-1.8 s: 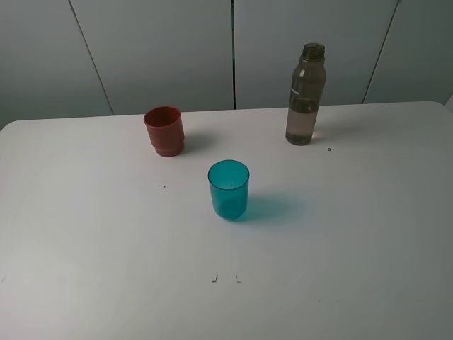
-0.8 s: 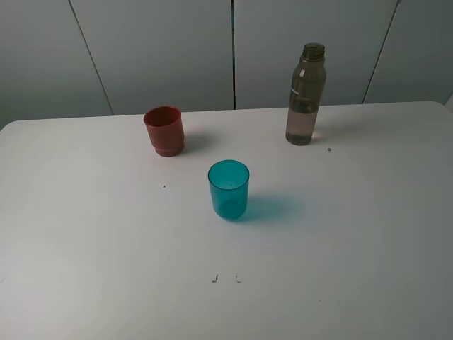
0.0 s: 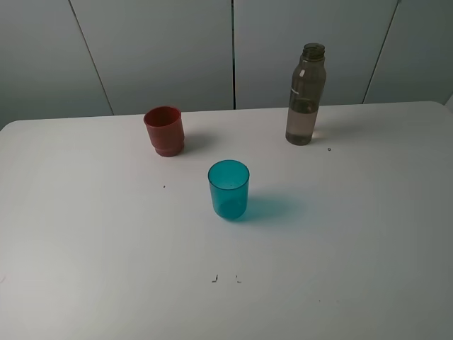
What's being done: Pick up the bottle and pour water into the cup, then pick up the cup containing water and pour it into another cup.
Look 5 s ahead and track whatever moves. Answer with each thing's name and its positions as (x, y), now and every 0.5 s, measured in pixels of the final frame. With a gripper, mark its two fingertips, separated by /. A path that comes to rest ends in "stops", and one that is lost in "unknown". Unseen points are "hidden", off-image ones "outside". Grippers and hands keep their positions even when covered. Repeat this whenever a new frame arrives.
black robot gripper: outside outside outside (327, 116)/(328, 111) (307, 135)/(309, 131) (297, 138)/(301, 133) (285, 137)/(297, 131) (285, 127)/(303, 122) (285, 118)/(310, 112) (283, 113)/(313, 107) (281, 111)/(313, 106)

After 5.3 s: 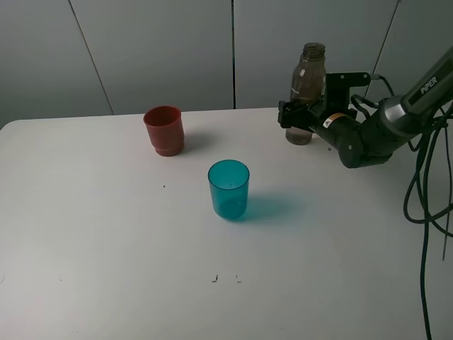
smoky transparent bottle: (306, 95) (306, 95) (306, 95) (306, 94) (307, 94) (307, 94) (302, 97) (282, 106) (275, 114) (271, 121) (270, 126)
black robot gripper: (280, 110)/(314, 105) (279, 107)/(314, 102) (281, 105)/(313, 101) (285, 103)/(312, 100) (285, 104)/(312, 100) (284, 106)/(313, 100) (278, 112)/(308, 98) (262, 124)/(288, 98) (260, 132)/(281, 101) (263, 140)/(277, 104) (268, 140)/(275, 106)

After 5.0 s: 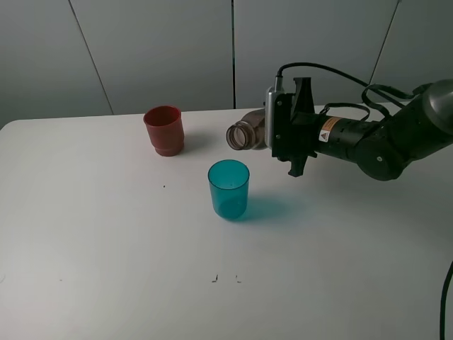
smoky transparent bottle: (270, 126) (270, 126) (270, 125) (270, 124) (270, 123) (266, 122) (266, 123) (265, 109) stops
black robot gripper: (268, 140)/(275, 106) (268, 140)/(273, 105) (269, 139)/(272, 105) (271, 138)/(272, 104) (272, 137)/(271, 103) (269, 137)/(266, 103) (268, 137)/(265, 103) (268, 124)/(263, 91) (269, 125)/(259, 93) stops

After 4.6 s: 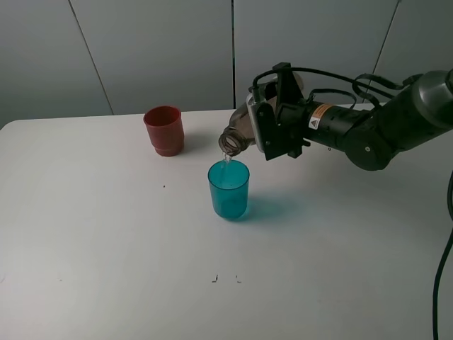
smoky transparent bottle: (263, 112) (263, 111) (264, 110) (265, 109) (265, 108) (264, 108) (263, 109) (262, 111) (262, 117) (262, 118) (280, 102)
black robot gripper: (270, 125)/(257, 95) (271, 125)/(256, 95) (273, 124)/(256, 95) (274, 123)/(256, 95) (275, 121)/(255, 95) (275, 121)/(254, 95) (275, 122)/(253, 96) (275, 124)/(252, 99) (270, 131)/(255, 100) (261, 133)/(264, 99) (262, 120)/(287, 95)

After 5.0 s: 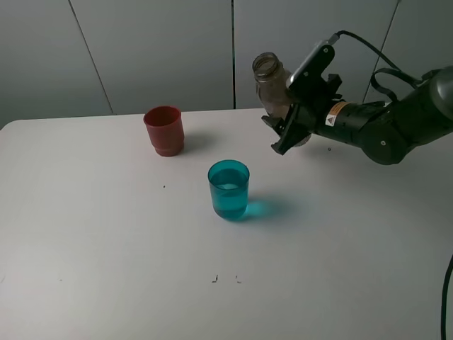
smoky transparent bottle: (282, 101) (305, 90) (324, 82) (320, 89) (320, 91) (318, 96) stops
black robot gripper: (262, 118)/(289, 94) (282, 104)/(311, 90) (299, 94)/(329, 88) (297, 100)/(326, 94) (296, 101)/(325, 95) (295, 106)/(324, 99) (293, 110)/(325, 100) (291, 114)/(325, 100) (294, 142)/(328, 121) (299, 176)/(331, 147) (290, 192)/(320, 156)

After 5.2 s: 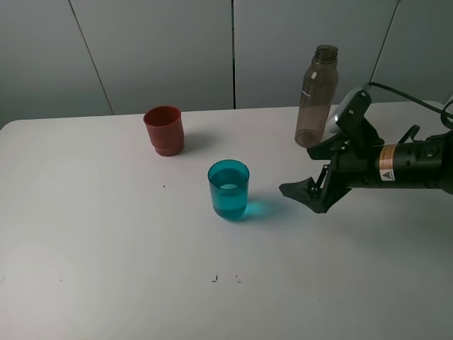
black robot gripper: (279, 188)/(306, 150) (256, 210)/(277, 169) (243, 215)/(258, 172) (239, 210)/(256, 168) (231, 208)/(249, 166) (222, 209)/(241, 167) (215, 210)/(235, 168) (209, 211)/(229, 168) (207, 209)/(228, 168) (207, 207)/(227, 167) (203, 205)/(222, 166)

